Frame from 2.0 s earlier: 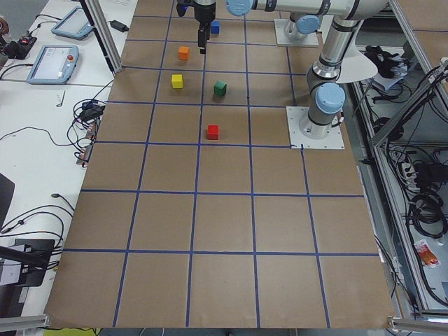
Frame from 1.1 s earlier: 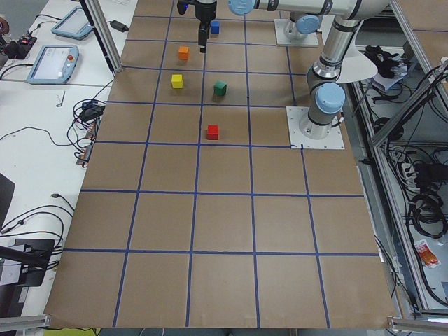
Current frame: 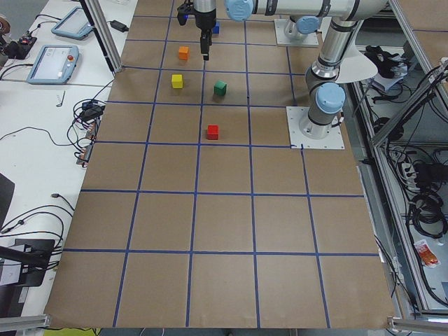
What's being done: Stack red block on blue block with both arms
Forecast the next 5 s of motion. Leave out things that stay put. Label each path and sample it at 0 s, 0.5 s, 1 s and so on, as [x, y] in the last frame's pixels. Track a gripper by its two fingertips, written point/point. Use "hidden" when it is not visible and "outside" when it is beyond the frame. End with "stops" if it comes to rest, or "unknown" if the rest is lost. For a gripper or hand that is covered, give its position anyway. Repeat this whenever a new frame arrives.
red block: [213, 132] [213, 132] [213, 132] [213, 132] [213, 132] [213, 132] [209, 114] [204, 84] [203, 69] [204, 63] [204, 64]
robot's left gripper: [206, 60]/[209, 47] [206, 95]/[209, 79] [211, 123]/[214, 107] [208, 131]/[213, 116] [209, 135]/[213, 120] [214, 138]/[216, 125] [209, 133]/[211, 125] [202, 97]/[203, 89] [205, 68]/[206, 61] stops

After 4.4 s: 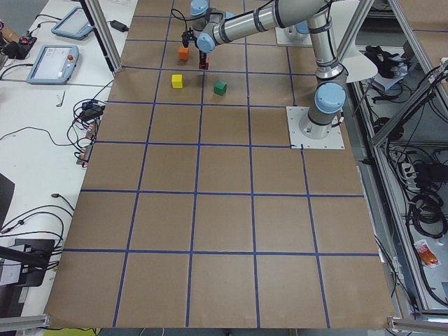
robot's left gripper: [206, 68]/[206, 61] [207, 69]/[208, 62] [202, 62]/[202, 50] [199, 55]/[201, 41] [205, 48]/[210, 34] [205, 54]/[209, 40] stops
robot's right gripper: outside outside outside outside [217, 12]/[216, 3] [211, 41]/[207, 32] [213, 58]/[209, 49] [214, 66]/[209, 57] [212, 69]/[208, 59] [210, 70]/[205, 61] [209, 69]/[206, 64]

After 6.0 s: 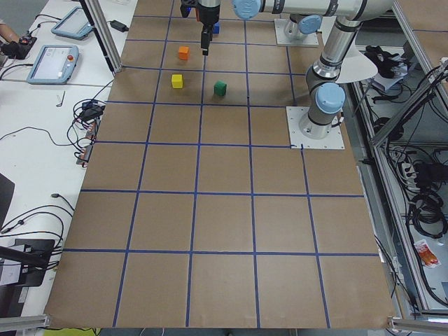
red block: [202, 15] [205, 14] [208, 13] [211, 13] [213, 17] stops
robot's right gripper: [204, 20]/[203, 14] [208, 4]/outside [212, 9]/[212, 4] [214, 15]/[214, 10] [217, 18]/[217, 13] [217, 19]/[216, 13] [217, 19]/[217, 14] [218, 20]/[218, 15] [218, 20]/[218, 14] [217, 16]/[216, 8] outside

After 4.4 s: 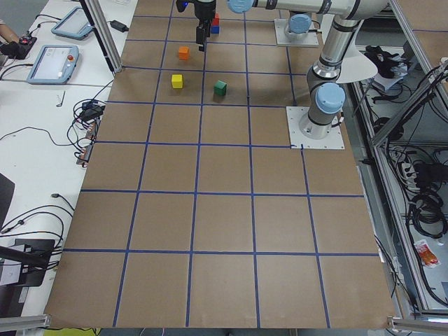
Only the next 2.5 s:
robot's right gripper: [218, 19]/[217, 11] outside outside outside outside outside

